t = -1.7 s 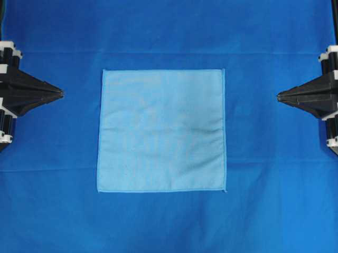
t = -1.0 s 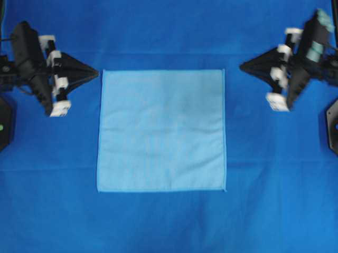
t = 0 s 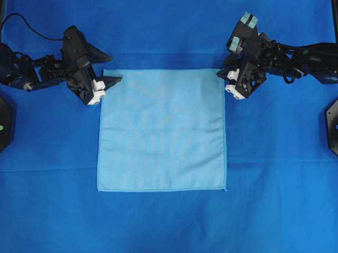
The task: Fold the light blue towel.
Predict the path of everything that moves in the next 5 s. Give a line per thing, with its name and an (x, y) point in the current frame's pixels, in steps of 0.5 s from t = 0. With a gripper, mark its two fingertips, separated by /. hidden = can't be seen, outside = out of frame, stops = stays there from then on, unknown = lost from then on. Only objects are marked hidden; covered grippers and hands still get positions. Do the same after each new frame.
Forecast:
light blue towel: (162, 131) (163, 129) (163, 127) (163, 130) (163, 141) (163, 151) (163, 156) stops
robot's left gripper: (109, 59)/(120, 82) (113, 71)/(114, 75) (112, 63)/(113, 67) (115, 86)/(115, 91) (112, 139)/(112, 144) (114, 177)/(113, 181) (113, 182)/(112, 187) (115, 167)/(109, 201) (120, 131)/(119, 161) (112, 117)/(114, 145) (108, 125)/(109, 136)
robot's right gripper: (215, 78)/(226, 57) (220, 71)/(224, 63) (221, 63)/(225, 54) (219, 82)/(223, 73) (219, 137)/(221, 127) (223, 170)/(224, 160) (221, 174)/(222, 164) (217, 186)/(219, 155) (213, 151)/(219, 122) (215, 137)/(223, 111) (215, 136)/(223, 112)

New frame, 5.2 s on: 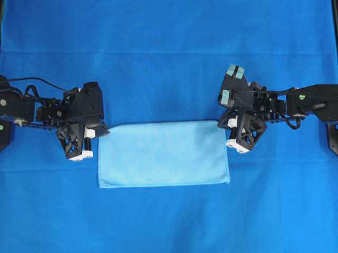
light blue towel: (164, 154) (164, 147) (164, 125) (164, 121) (170, 118) (176, 114) (183, 115) (227, 113) (237, 116) (214, 117) (205, 116)
robot's left gripper: (108, 128)/(108, 133) (108, 126)/(109, 131) (100, 116)/(100, 122) (92, 111)/(91, 117) (120, 142)/(119, 148) (170, 182)/(168, 189) (182, 182)/(180, 189) (240, 178)/(239, 185) (256, 180)/(255, 186) (198, 175)/(197, 181) (181, 173)/(178, 190)
robot's right gripper: (218, 128)/(221, 118) (218, 124)/(221, 115) (227, 113)/(229, 102) (233, 105)/(235, 94) (219, 67)/(223, 57) (180, 35)/(184, 25) (178, 36)/(183, 25) (228, 39)/(233, 29) (236, 48)/(241, 39) (192, 52)/(196, 43) (185, 52)/(189, 43)

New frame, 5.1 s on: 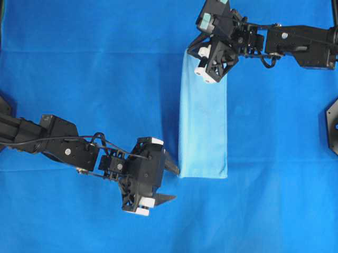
light blue towel: (204, 116) (198, 117) (196, 117) (196, 117) (196, 117) (196, 117) (196, 116) (196, 115) (196, 111) (195, 102) (195, 106)
robot's left gripper: (181, 172)/(176, 200) (164, 165)/(156, 199) (125, 138)/(115, 176) (91, 89)/(87, 127) (93, 88)/(90, 126) (141, 67)/(146, 99) (167, 41)/(177, 67) (172, 51)/(178, 65) (174, 57)/(175, 61) (176, 38)/(177, 42) (177, 41)/(178, 46)
robot's right gripper: (184, 56)/(191, 40) (185, 64)/(198, 36) (210, 95)/(218, 61) (246, 99)/(251, 62) (244, 95)/(249, 59) (227, 76)/(240, 49) (217, 68)/(230, 45) (214, 67)/(225, 49) (219, 63)/(224, 55) (223, 48)/(229, 40) (225, 48)/(231, 39)

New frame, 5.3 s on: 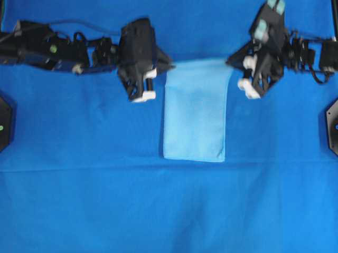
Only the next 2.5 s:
light blue towel: (195, 110) (195, 121) (195, 128) stops
robot's left gripper: (171, 64)/(172, 69) (168, 116)/(168, 122) (167, 145)/(166, 150) (167, 148)/(166, 153) (168, 139)/(164, 166) (147, 127)/(141, 158)
robot's right gripper: (227, 67)/(232, 57) (229, 112)/(233, 102) (223, 136)/(227, 127) (222, 139)/(226, 129) (218, 161)/(225, 134) (231, 144)/(237, 113)

